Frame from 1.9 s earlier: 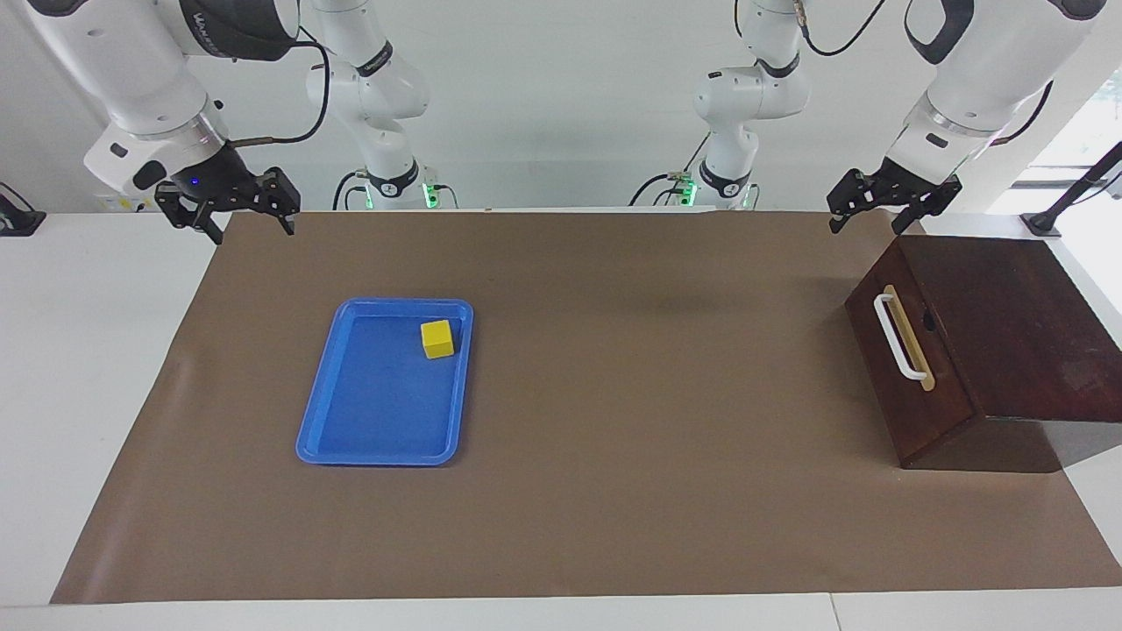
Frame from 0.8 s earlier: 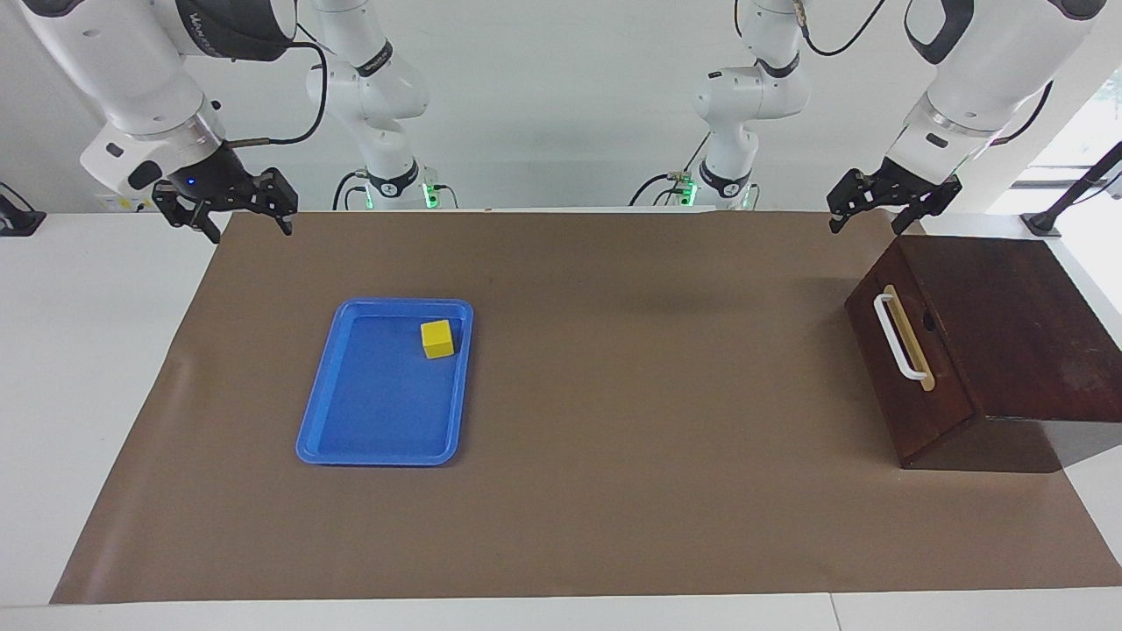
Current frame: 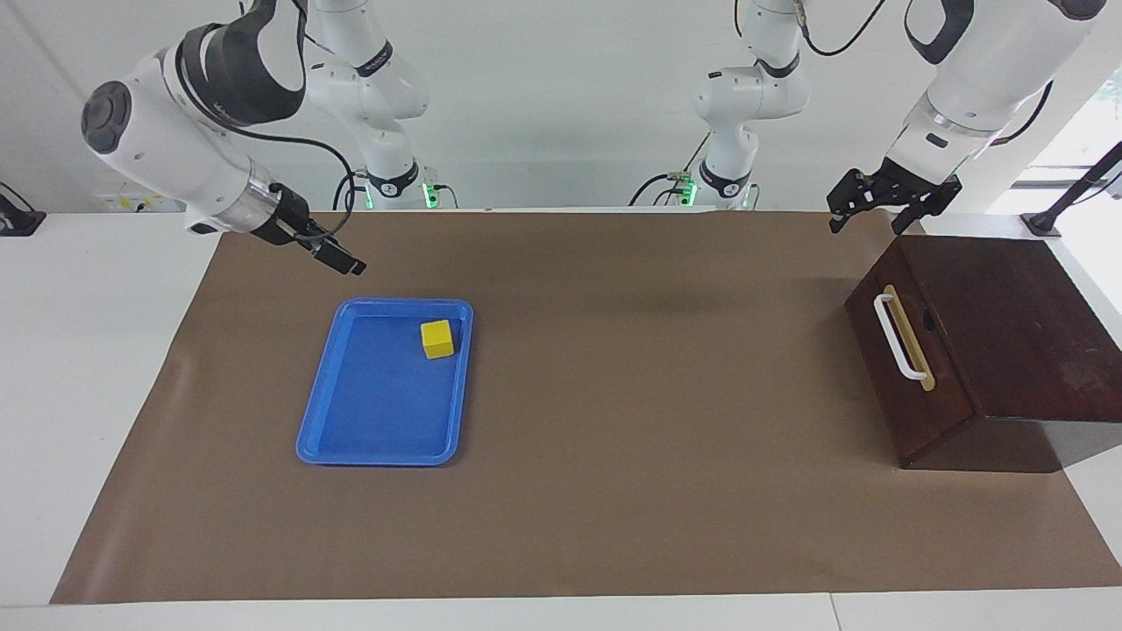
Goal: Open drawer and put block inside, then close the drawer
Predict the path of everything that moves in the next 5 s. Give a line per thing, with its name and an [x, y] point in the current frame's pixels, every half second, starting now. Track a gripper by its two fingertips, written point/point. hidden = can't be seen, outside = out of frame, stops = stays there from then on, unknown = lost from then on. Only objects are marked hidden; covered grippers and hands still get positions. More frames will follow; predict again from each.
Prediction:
yellow block: [437, 338] [437, 338] [437, 338] [437, 338] [437, 338] [437, 338] [437, 338] [435, 340] [433, 341] [435, 322] [445, 305]
robot's left gripper: [838, 228]/[896, 228] [838, 228]/[896, 228] [838, 228]/[896, 228] [830, 227]/[889, 229] [830, 267]/[890, 263] [838, 323]/[898, 313] [842, 352]/[901, 343] [855, 358]/[913, 348] [855, 358]/[911, 349] [849, 358]/[905, 349] [828, 359]/[884, 351]
robot's right gripper: [326, 239]/[359, 266] [394, 280]/[399, 322] [418, 296]/[420, 339] [422, 318]/[427, 360] [428, 318]/[434, 358] [428, 316]/[435, 354] [428, 318]/[435, 355] [432, 328]/[436, 350] [429, 333]/[431, 357] [432, 301]/[435, 326] [440, 292]/[442, 319]

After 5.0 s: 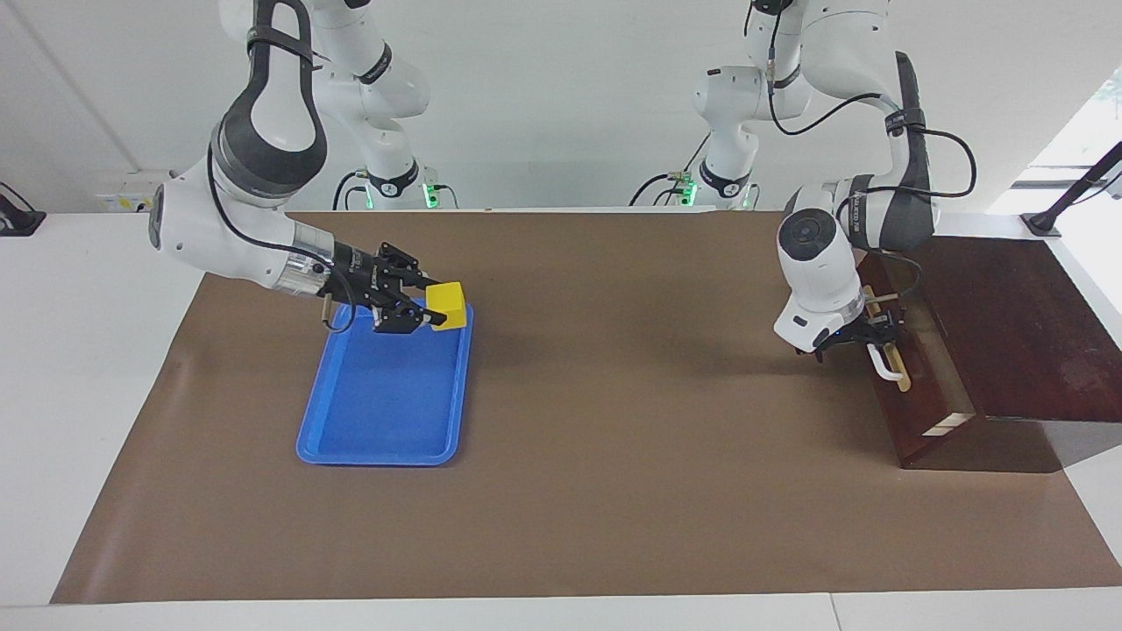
yellow block: [445, 305] [456, 301] [463, 300] [463, 300] [463, 300] [476, 295] [530, 284] [569, 277] [588, 272] stops
wooden drawer with white handle: [941, 340] [914, 340] [896, 340] stops
robot's left gripper: [826, 358]/[882, 351] [792, 352]/[846, 346] [771, 348]/[824, 342] [769, 347]/[822, 342] [784, 331]/[842, 326] [762, 321]/[818, 306] [697, 314]/[731, 281] [669, 310]/[673, 267] [640, 316]/[631, 271] [632, 309]/[619, 264] [617, 302]/[605, 257]
robot's right gripper: [441, 292]/[443, 319] [453, 288]/[456, 315] [459, 286]/[462, 313] [458, 286]/[461, 313] [458, 286]/[461, 313] [473, 281]/[477, 308] [525, 270]/[530, 298] [562, 261]/[568, 289] [585, 256]/[591, 283] stops

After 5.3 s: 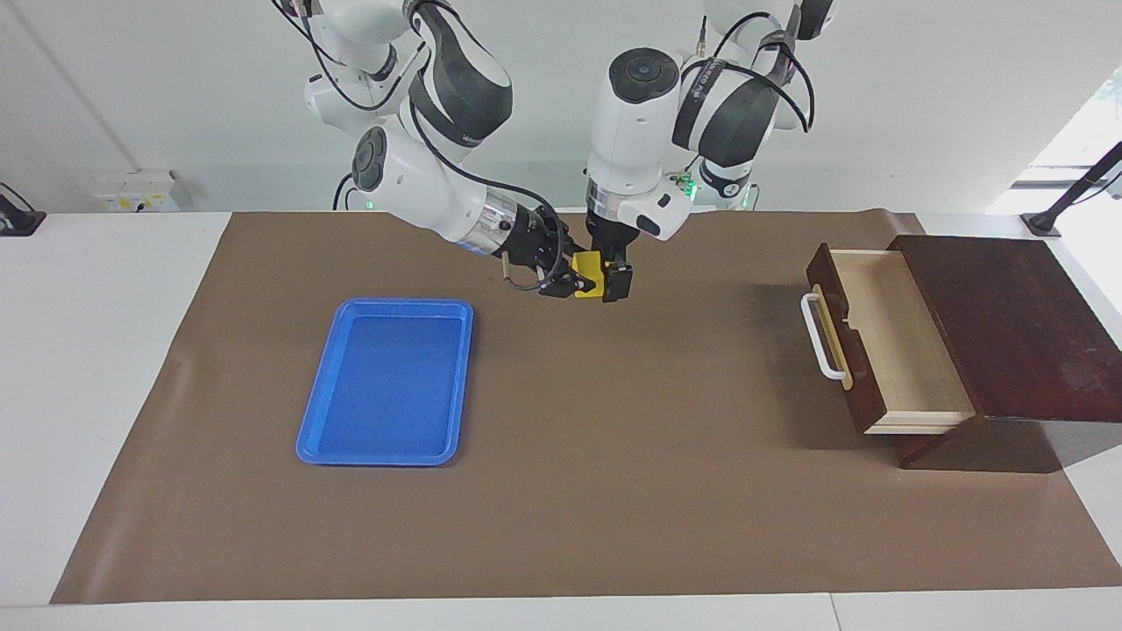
yellow block: [589, 273] [587, 272] [588, 272] [619, 282] [729, 301] [843, 312] [879, 321] [881, 328] [871, 327] stops
robot's left gripper: [611, 299]/[600, 255] [606, 293]/[599, 267] [606, 293]/[599, 267] [634, 303]/[629, 276] [762, 328]/[757, 300] [883, 334]/[875, 307] [899, 339]/[890, 313] [894, 348]/[884, 323] [883, 347]/[874, 323] [882, 345]/[871, 318] [906, 339]/[887, 297]
robot's right gripper: [585, 258]/[591, 286] [585, 257]/[591, 284] [584, 255]/[590, 287] [575, 248]/[581, 296] [469, 276]/[480, 320] [383, 287]/[425, 307] [285, 281]/[345, 277] [233, 229]/[300, 219] [233, 221]/[299, 214] [233, 227]/[298, 220] [226, 227]/[292, 221]

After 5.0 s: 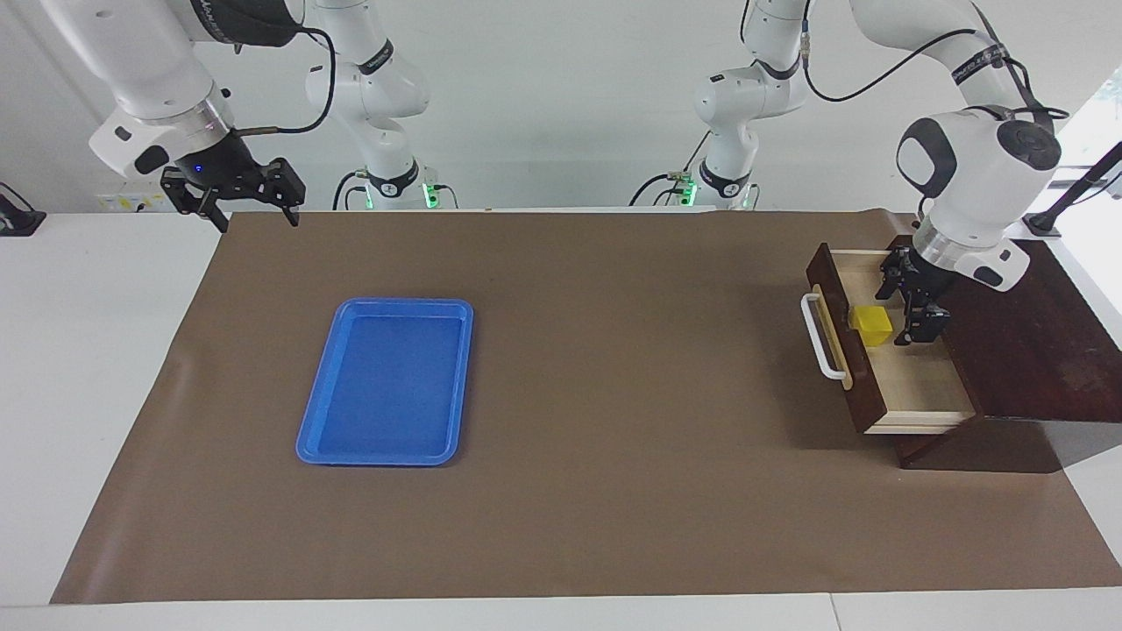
wooden drawer with white handle: [896, 340] [896, 340] [896, 340] [897, 340] [928, 340] [951, 340] stops
robot's left gripper: [903, 342]/[884, 300] [870, 319]/[857, 276] [800, 340]/[790, 296] [830, 350]/[820, 307] [873, 348]/[862, 306] [930, 343]/[913, 302] [917, 335]/[905, 293] [881, 288]/[890, 252] [895, 247]/[935, 225] [870, 230]/[921, 219] [834, 223]/[890, 217]

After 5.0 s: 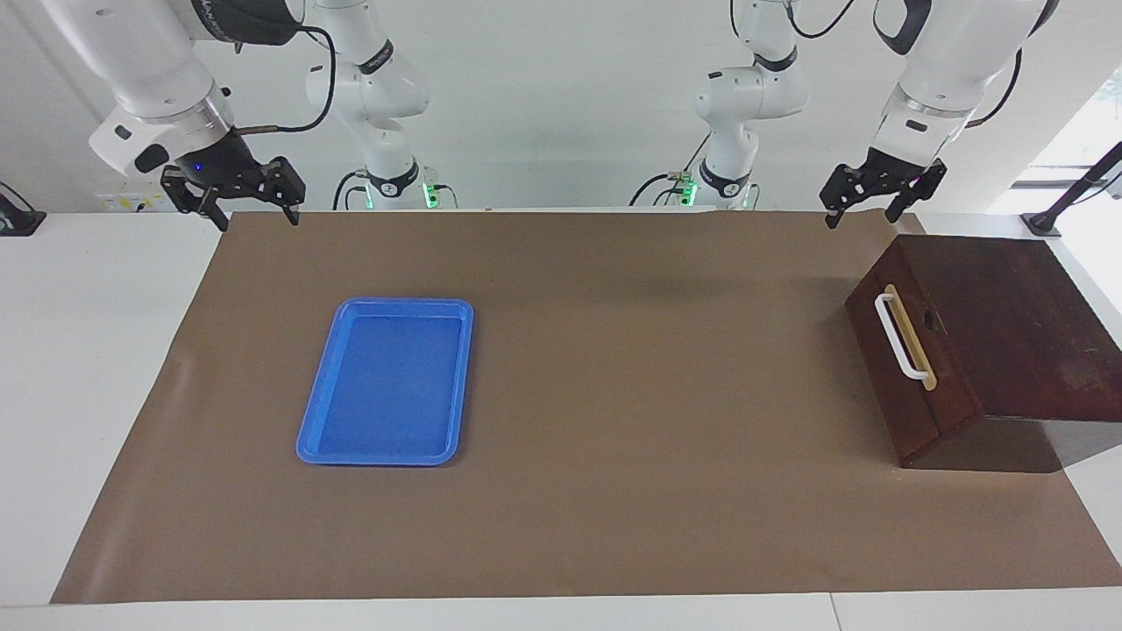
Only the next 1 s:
robot's left gripper: [834, 224]/[890, 217] [840, 245]/[898, 243] [827, 240]/[886, 243]

